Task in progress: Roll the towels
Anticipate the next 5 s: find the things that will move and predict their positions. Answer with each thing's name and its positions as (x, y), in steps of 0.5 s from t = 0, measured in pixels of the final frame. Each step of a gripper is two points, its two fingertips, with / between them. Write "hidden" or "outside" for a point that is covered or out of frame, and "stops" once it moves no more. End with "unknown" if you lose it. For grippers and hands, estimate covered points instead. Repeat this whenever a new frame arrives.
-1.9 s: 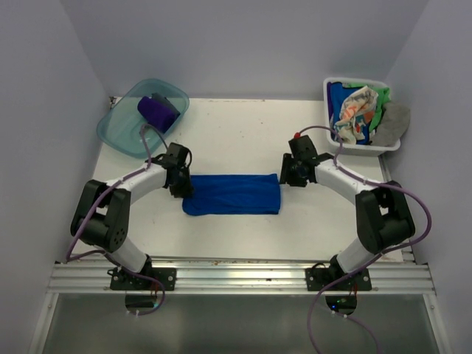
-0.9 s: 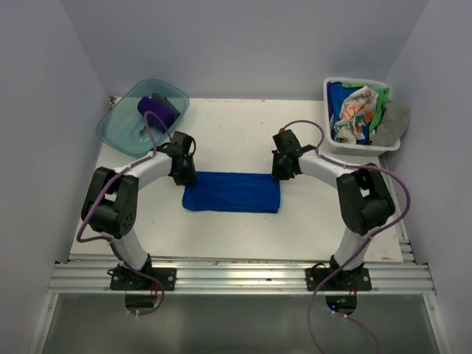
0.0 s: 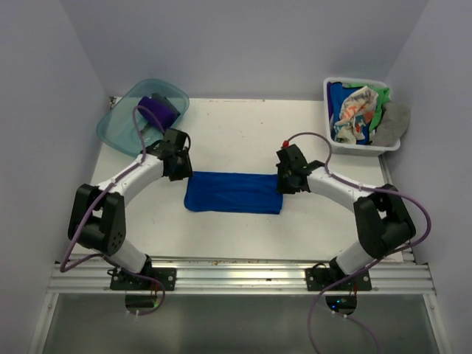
blue towel: (234, 192) (234, 192) (240, 189) (243, 189) (243, 190) (240, 187) (235, 183) (234, 180) (235, 175) (238, 175) (240, 175)
robot's left gripper: (183, 178)/(191, 176) (187, 187)/(195, 185) (201, 187)/(209, 186) (221, 154)/(229, 154) (214, 153)/(223, 153) (209, 150)/(225, 150) (210, 142)/(229, 142) (208, 143)/(226, 142) (205, 145)/(224, 143) (198, 154)/(218, 152) (203, 179)/(222, 178)
robot's right gripper: (278, 191)/(280, 191) (277, 175)/(280, 175) (276, 184)/(278, 184) (268, 220)/(271, 220) (256, 173)/(259, 173) (247, 164)/(252, 163) (236, 157)/(243, 157) (234, 154)/(236, 154) (239, 150)/(239, 150) (241, 148)/(249, 150) (256, 156)/(265, 158)

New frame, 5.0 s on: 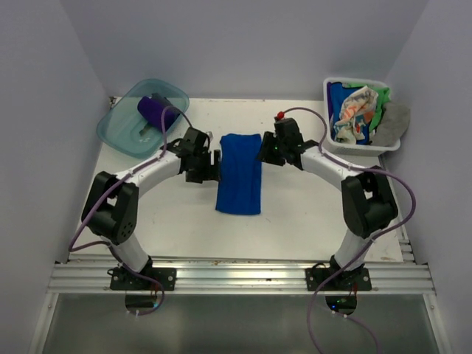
blue towel: (240, 175) (240, 175) (240, 175) (240, 175) (240, 175) (240, 175) (240, 173) (240, 165) stops
robot's left gripper: (203, 181)/(221, 180) (209, 204)/(223, 203) (213, 205)/(224, 204) (214, 208)/(223, 207) (217, 210)/(220, 210) (218, 210)/(218, 210) (218, 205)/(218, 205) (220, 181)/(220, 181) (218, 176)/(218, 176) stops
robot's right gripper: (257, 159)/(265, 161) (254, 200)/(264, 200) (257, 208)/(264, 209) (258, 209)/(264, 210) (257, 210)/(264, 211) (256, 211)/(262, 212) (259, 205)/(259, 205) (257, 182)/(257, 182) (256, 177)/(256, 177) (259, 179)/(259, 179) (261, 178)/(261, 178)

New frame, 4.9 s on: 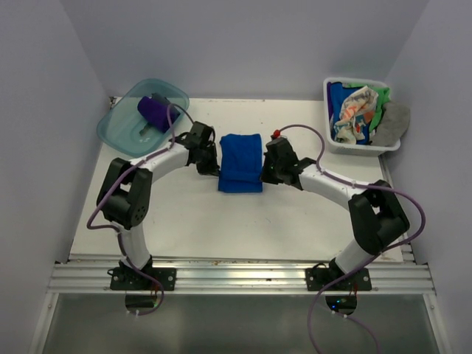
blue towel: (241, 164) (241, 163) (241, 163) (241, 163) (241, 163) (240, 165) (241, 169) (247, 180) (254, 190) stops
robot's left gripper: (219, 174)/(219, 174) (214, 172)/(222, 171) (222, 164)/(224, 164) (229, 173)/(229, 173) (228, 168)/(228, 168) (227, 174)/(227, 174) (221, 191)/(221, 191) (222, 197)/(222, 197) (222, 175)/(226, 175) (192, 175)/(207, 172) (195, 190)/(212, 185)
robot's right gripper: (261, 178)/(261, 178) (257, 176)/(266, 178) (259, 170)/(261, 171) (253, 169)/(254, 169) (258, 167)/(258, 167) (255, 174)/(256, 174) (254, 188)/(255, 188) (253, 206)/(254, 206) (248, 205)/(256, 204) (231, 214)/(244, 203) (235, 209)/(236, 209)

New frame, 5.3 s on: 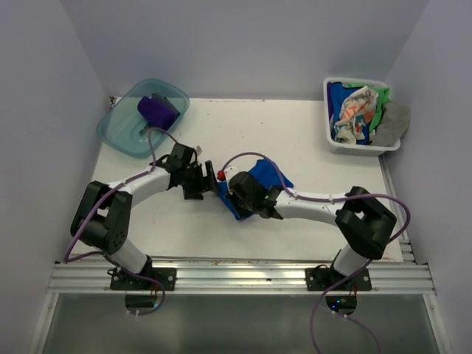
robot's left gripper: (204, 197)/(221, 191) (217, 199)/(231, 193) (224, 197)/(225, 196) (223, 197)/(224, 197) (216, 198)/(227, 192) (212, 189)/(225, 182) (216, 183)/(226, 178) (224, 188)/(233, 183) (227, 188)/(235, 184) stops
robot's right gripper: (235, 208)/(235, 208) (232, 211)/(232, 210) (229, 212)/(239, 204) (218, 211)/(227, 201) (225, 207)/(225, 207) (225, 200)/(225, 200) (228, 200)/(228, 200) (229, 203)/(229, 203) (235, 196)/(245, 194) (225, 206)/(233, 200) (233, 209)/(244, 200)

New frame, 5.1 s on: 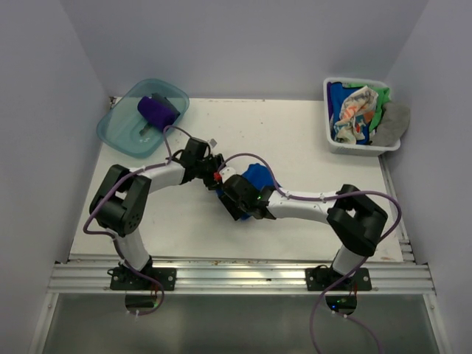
blue towel: (249, 191) (249, 192) (249, 192) (249, 193) (249, 194) (250, 194) (250, 194) (248, 193) (241, 194) (236, 195) (235, 195)
robot's left gripper: (228, 187)/(236, 183) (228, 186)/(239, 180) (218, 175)/(232, 168) (218, 190)/(231, 183) (226, 188)/(232, 185) (228, 188)/(232, 186) (227, 188)/(231, 186) (226, 187)/(232, 184) (210, 184)/(226, 175) (205, 185)/(224, 176) (207, 189)/(223, 181)
robot's right gripper: (234, 210)/(244, 201) (239, 206)/(239, 205) (238, 206)/(239, 206) (237, 206)/(238, 206) (236, 206)/(237, 206) (237, 205)/(250, 200) (229, 211)/(240, 202) (237, 204)/(237, 204) (223, 205)/(223, 205) stops

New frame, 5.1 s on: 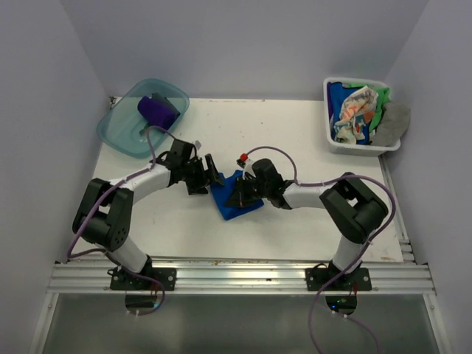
blue towel: (235, 195) (236, 195) (237, 194) (237, 193) (236, 192) (231, 192) (229, 192) (229, 192) (227, 192) (225, 190) (223, 190)
robot's right gripper: (226, 205)/(226, 205) (227, 204)/(233, 203) (218, 208)/(232, 197) (224, 211)/(231, 202) (231, 203)/(232, 202) (225, 203)/(226, 202) (225, 203)/(226, 203) (228, 199)/(241, 194) (213, 209)/(226, 196) (219, 204)/(224, 198) (220, 196)/(225, 193)

